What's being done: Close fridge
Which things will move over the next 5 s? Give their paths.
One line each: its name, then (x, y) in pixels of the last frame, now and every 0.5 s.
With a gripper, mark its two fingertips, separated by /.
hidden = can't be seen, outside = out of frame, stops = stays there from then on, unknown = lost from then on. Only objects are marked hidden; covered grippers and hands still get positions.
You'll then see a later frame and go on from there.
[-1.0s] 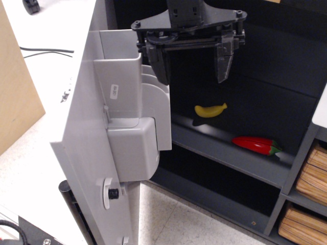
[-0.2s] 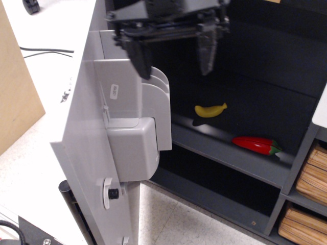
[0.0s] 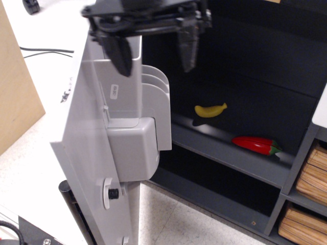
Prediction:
gray fridge door: (106, 134) (106, 134) (106, 134) (145, 129) (181, 127) (186, 126) (187, 126) (193, 122) (204, 115) (208, 110) (209, 106)
black robot gripper: (127, 77)/(188, 71) (76, 81)/(141, 73) (58, 108)/(124, 105) (123, 101)/(184, 92) (185, 67)/(246, 56) (114, 100)/(171, 96) (114, 141)/(166, 150) (166, 128)/(213, 134) (199, 112)/(242, 117) (210, 110)/(252, 114) (218, 105)/(260, 109)

